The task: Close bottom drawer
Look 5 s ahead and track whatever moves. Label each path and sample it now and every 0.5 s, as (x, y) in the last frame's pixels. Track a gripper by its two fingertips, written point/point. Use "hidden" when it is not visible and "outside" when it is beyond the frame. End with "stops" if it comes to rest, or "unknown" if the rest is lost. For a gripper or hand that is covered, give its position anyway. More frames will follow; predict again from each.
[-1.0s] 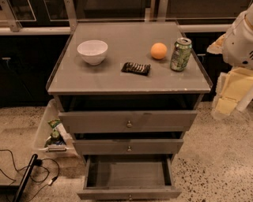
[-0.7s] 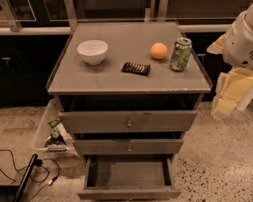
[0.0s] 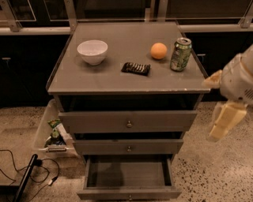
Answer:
robot gripper: (202, 84)/(211, 140) (191, 127)/(196, 156) (188, 145)/(189, 153) (185, 155)/(186, 161) (180, 174)/(181, 180) (176, 181)/(177, 185) (175, 184)/(175, 188) (172, 186)/(173, 189) (166, 189)/(168, 192) (163, 191)/(165, 194) (161, 192)/(163, 195)

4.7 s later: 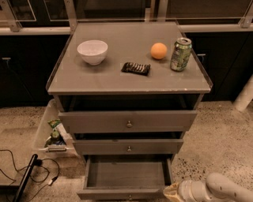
grey drawer: (129, 178) (129, 178) (129, 178) (129, 178) (129, 178) (129, 178) (129, 176) (129, 172) (129, 166) (129, 165) (129, 162)
robot gripper: (163, 191)/(164, 194) (161, 192)/(162, 195) (159, 194)/(161, 197) (158, 195)/(160, 198) (158, 195)/(160, 199) (158, 196)/(160, 199) (159, 192)/(159, 200) (158, 186)/(157, 199) (154, 179)/(152, 193) (152, 175)/(152, 178) (153, 171)/(153, 182)

